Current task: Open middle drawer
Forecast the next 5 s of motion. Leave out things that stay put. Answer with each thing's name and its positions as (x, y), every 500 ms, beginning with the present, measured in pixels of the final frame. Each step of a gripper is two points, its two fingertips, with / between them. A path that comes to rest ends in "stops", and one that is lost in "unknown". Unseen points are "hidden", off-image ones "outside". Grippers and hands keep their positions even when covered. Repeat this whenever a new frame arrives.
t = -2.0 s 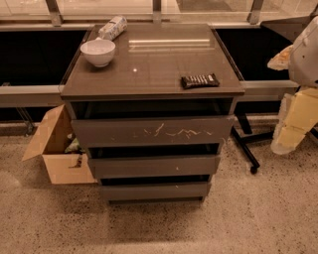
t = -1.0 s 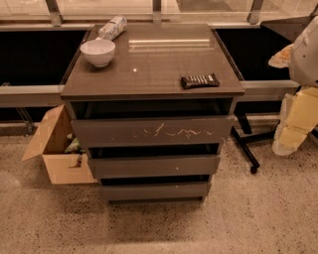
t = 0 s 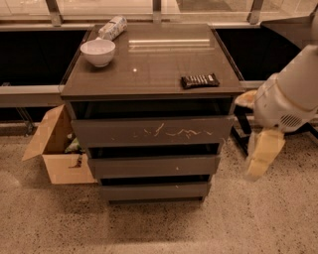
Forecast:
robot gripper: (236, 102)/(250, 179) (222, 117)/(237, 188) (208, 132)/(224, 196) (203, 137)/(220, 197) (194, 147)/(211, 201) (190, 155)/(206, 205) (187, 163)/(203, 208) (185, 162)/(204, 206) (183, 158)/(204, 201) (183, 156)/(203, 200) (186, 155)/(203, 198)

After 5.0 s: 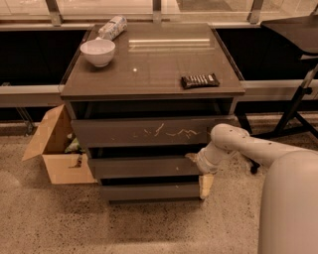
gray drawer: (155, 163) (155, 163) (155, 163) (155, 163) (155, 163) (155, 167) (155, 174) stops
robot gripper: (186, 155)/(203, 198) (192, 153)/(205, 195) (196, 148)/(206, 190) (196, 148)/(203, 187) (196, 152)/(198, 180) (196, 159)/(198, 175) (195, 171)/(198, 183) (195, 171)/(197, 182) (194, 169)/(196, 181) (193, 156)/(201, 191) (192, 152)/(203, 196)

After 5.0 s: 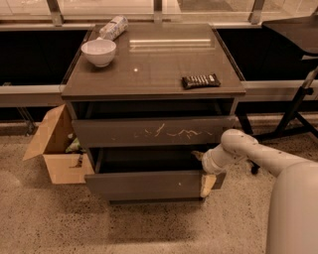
gray drawer: (155, 172) (155, 172) (155, 174) (155, 179) (156, 185) stops
robot gripper: (192, 152)/(203, 196) (187, 163)/(198, 203) (185, 173)/(191, 201) (183, 182)/(187, 199) (184, 192)/(186, 202) (183, 192)/(185, 202) (184, 193)/(186, 204) (183, 192)/(187, 206) (180, 188)/(189, 213) (180, 176)/(201, 222) (178, 185)/(194, 223)

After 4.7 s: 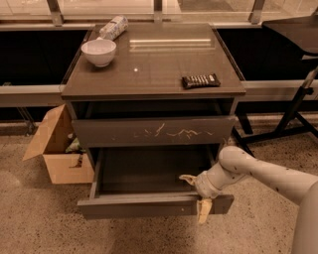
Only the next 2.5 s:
gray drawer: (156, 186) (156, 186) (156, 188) (156, 192) (156, 194) (156, 194)
robot gripper: (179, 177)/(201, 223) (177, 189)/(190, 223) (176, 198)/(184, 221) (176, 204)/(183, 221) (176, 206)/(188, 230) (176, 190)/(198, 232)

